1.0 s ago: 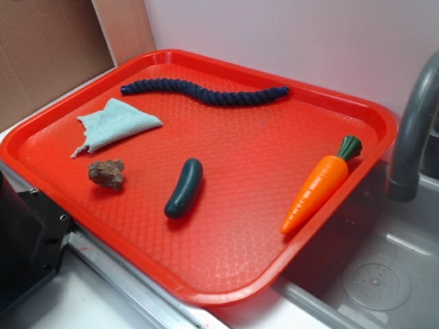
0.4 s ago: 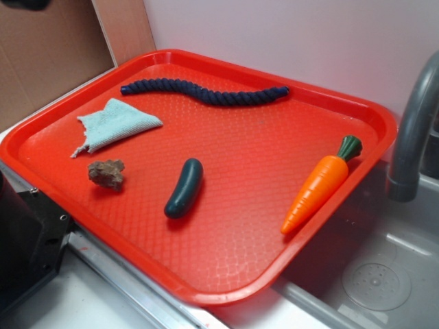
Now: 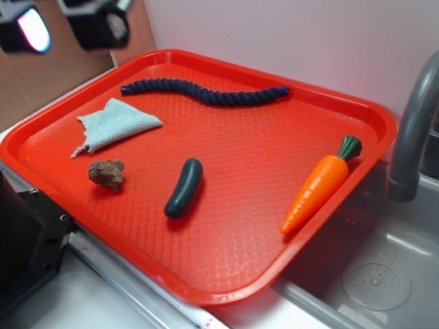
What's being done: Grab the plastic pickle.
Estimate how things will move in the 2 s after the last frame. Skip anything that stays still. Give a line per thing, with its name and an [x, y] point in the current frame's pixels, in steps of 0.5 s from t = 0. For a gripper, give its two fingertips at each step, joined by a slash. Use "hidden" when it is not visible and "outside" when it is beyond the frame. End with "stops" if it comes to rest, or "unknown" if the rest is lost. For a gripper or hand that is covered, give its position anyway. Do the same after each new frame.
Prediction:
dark green plastic pickle: [185, 188] [185, 188] [185, 188] [179, 176] [147, 112]
robot's right gripper: [46, 52]/[109, 46] [115, 128]/[176, 124] [154, 179]/[210, 178] [172, 202]/[213, 204] [154, 166]/[189, 171]

